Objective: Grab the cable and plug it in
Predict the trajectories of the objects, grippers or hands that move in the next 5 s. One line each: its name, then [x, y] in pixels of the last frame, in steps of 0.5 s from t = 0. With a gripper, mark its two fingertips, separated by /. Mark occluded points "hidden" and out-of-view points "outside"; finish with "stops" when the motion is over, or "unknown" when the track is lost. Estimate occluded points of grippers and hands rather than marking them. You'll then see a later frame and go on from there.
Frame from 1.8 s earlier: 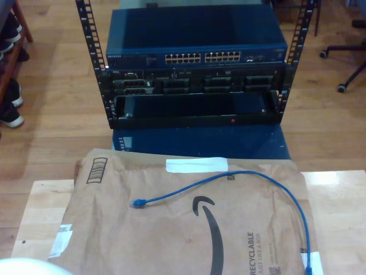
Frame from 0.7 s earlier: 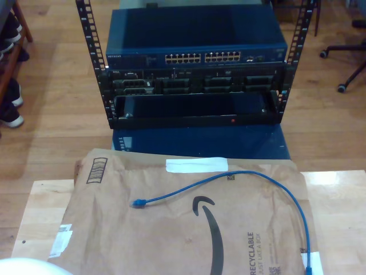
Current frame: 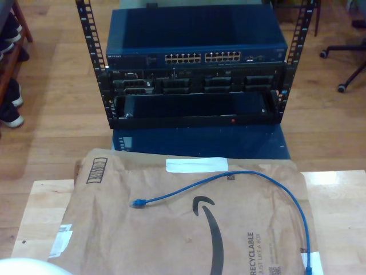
blue ethernet cable: [239, 195] [239, 195] [239, 195] [239, 195] [239, 195] [239, 195] [239, 195] [239, 195] [239, 193] [244, 190] [257, 190]
robot's left gripper: outside outside outside outside [31, 262]/[43, 228] [72, 239]/[79, 210] [84, 227]/[87, 198] [84, 227]/[88, 198] [85, 228]/[88, 199] [88, 215]/[91, 187] [116, 167]/[118, 140]
robot's right gripper: outside outside outside outside outside [234, 176]/[246, 207] [159, 164]/[164, 195] [152, 182]/[158, 211] [153, 189]/[156, 206] [157, 182]/[157, 185] [183, 157]/[183, 159]

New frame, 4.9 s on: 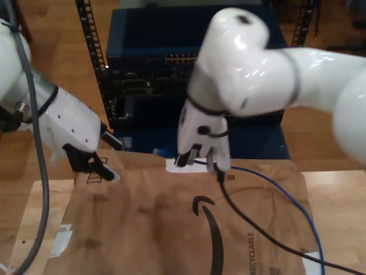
blue ethernet cable: [259, 189] [249, 196] [244, 194] [239, 192] [234, 191] [234, 191] [234, 191] [234, 192] [234, 192] [224, 194] [222, 189]
robot's left gripper: [115, 177]/[117, 149] [125, 130]/[131, 106] [130, 140]/[137, 118] [133, 144]/[139, 124] [137, 143]/[140, 133] [138, 142]/[140, 134] [138, 142]/[139, 136] [138, 142]/[139, 136] [138, 140]/[139, 137] [138, 137]/[138, 134] [133, 132]/[134, 131]
robot's right gripper: [182, 161]/[182, 164] [182, 155]/[182, 157] [175, 150]/[175, 153] [165, 146]/[165, 148] [165, 146]/[165, 149] [165, 148]/[165, 150] [164, 149]/[165, 151] [164, 149]/[165, 152] [164, 150]/[164, 152] [161, 121]/[169, 153] [183, 83]/[185, 127]

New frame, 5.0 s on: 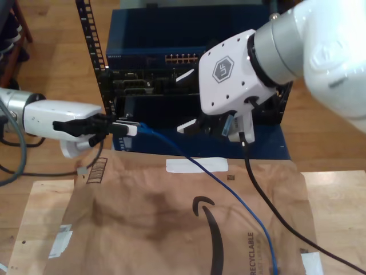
blue ethernet cable: [222, 189] [217, 177] [218, 175] [223, 175] [224, 175] [223, 174] [231, 171] [253, 166] [278, 170] [292, 174] [296, 176]
robot's left gripper: [133, 132]/[134, 131] [118, 115]/[121, 115] [120, 118]/[123, 117] [130, 120]/[133, 119] [129, 118]/[132, 118] [128, 118]/[132, 118] [123, 118]/[134, 117] [74, 122]/[91, 117] outside/[6, 212] outside outside
robot's right gripper: [183, 83]/[185, 127] [153, 89]/[158, 140] [144, 88]/[151, 139] [143, 93]/[150, 141] [144, 102]/[148, 132] [144, 106]/[146, 126] [148, 107]/[148, 113] [177, 94]/[177, 100] [230, 86]/[230, 91] [254, 81]/[254, 86] [259, 88]/[259, 93]

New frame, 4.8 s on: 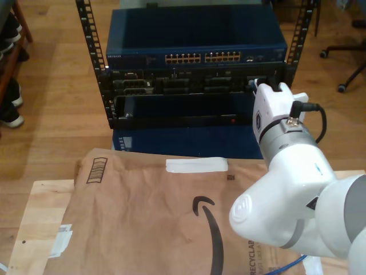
blue ethernet cable: [296, 176] [295, 176] [294, 175] [292, 174] [290, 172] [283, 174] [273, 177] [265, 178] [257, 176] [258, 172] [263, 170]
robot's right gripper: [260, 86]/[260, 90] [258, 87]/[257, 92] [255, 87]/[255, 91] [257, 88]/[256, 92] [254, 88]/[254, 93] [237, 84]/[237, 89] [234, 89]/[234, 93] [214, 81]/[214, 85] [202, 79]/[202, 83] [214, 86]/[215, 90] [221, 72]/[221, 76]

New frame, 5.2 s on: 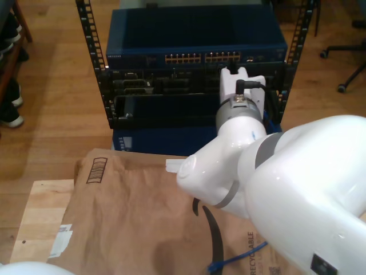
blue ethernet cable: [264, 169] [272, 159] [270, 156] [265, 154] [262, 151] [261, 149] stops
robot's right gripper: [230, 73]/[230, 78] [251, 64]/[251, 68] [250, 71]/[249, 74] [242, 61]/[241, 64] [243, 66]/[242, 70] [244, 66]/[243, 69] [246, 63]/[245, 66] [242, 62]/[242, 65] stops

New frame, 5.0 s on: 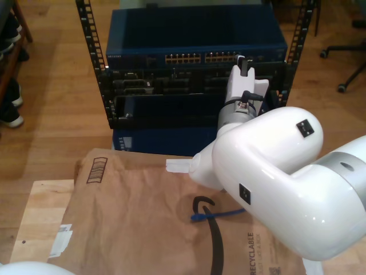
blue ethernet cable: [260, 146] [260, 144] [259, 143] [259, 141] [258, 140] [258, 139] [257, 138] [257, 138] [257, 138] [255, 138] [253, 139]

